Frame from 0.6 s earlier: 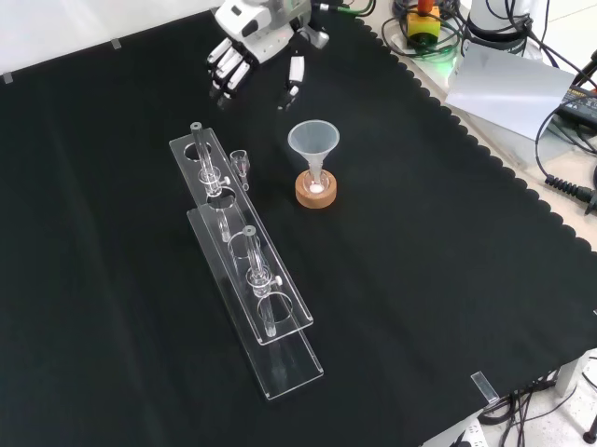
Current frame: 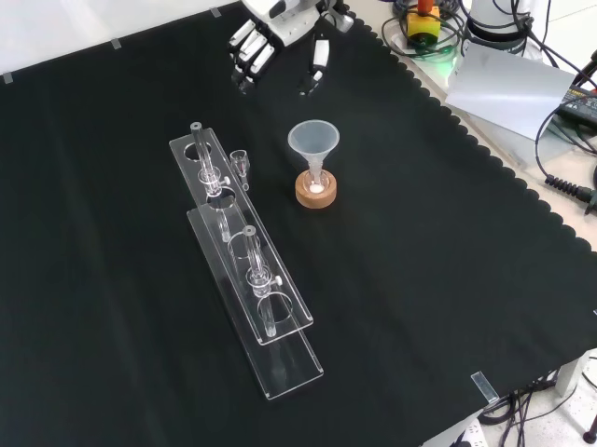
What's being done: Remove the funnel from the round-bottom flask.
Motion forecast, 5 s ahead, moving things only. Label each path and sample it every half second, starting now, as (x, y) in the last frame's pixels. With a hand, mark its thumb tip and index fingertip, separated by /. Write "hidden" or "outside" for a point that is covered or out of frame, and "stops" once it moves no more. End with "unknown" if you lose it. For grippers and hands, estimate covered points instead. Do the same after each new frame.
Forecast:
white five-fingered robot hand: (303, 94)/(244, 91) (323, 101)/(258, 104) (342, 107)/(272, 116) (358, 115)/(284, 129) (358, 120)/(290, 140) (354, 123)/(289, 146) (347, 131)/(281, 156) (345, 139)/(279, 165) (347, 141)/(282, 169) (348, 143)/(285, 174) (346, 145)/(293, 177)

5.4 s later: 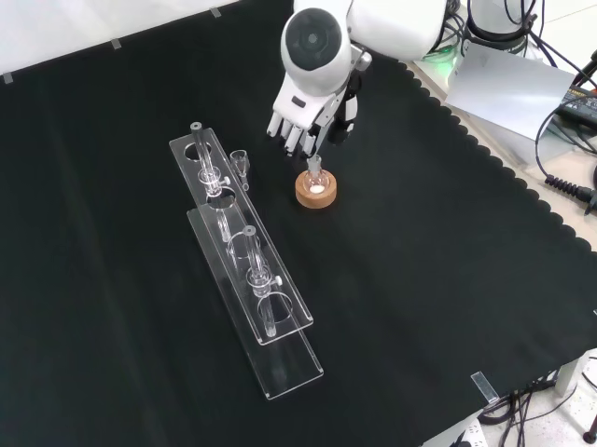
translucent plastic funnel: (312, 144) (311, 140) (312, 142) (312, 142) (312, 142) (312, 142) (312, 142) (312, 142) (313, 142) (316, 138) (317, 127)
white five-fingered robot hand: (336, 142)/(305, 160) (336, 134)/(304, 152) (344, 137)/(296, 164) (350, 131)/(287, 156) (349, 127)/(287, 148) (347, 129)/(285, 147) (347, 135)/(284, 152) (344, 136)/(282, 154) (342, 137)/(282, 154) (340, 133)/(284, 150) (341, 124)/(285, 137)

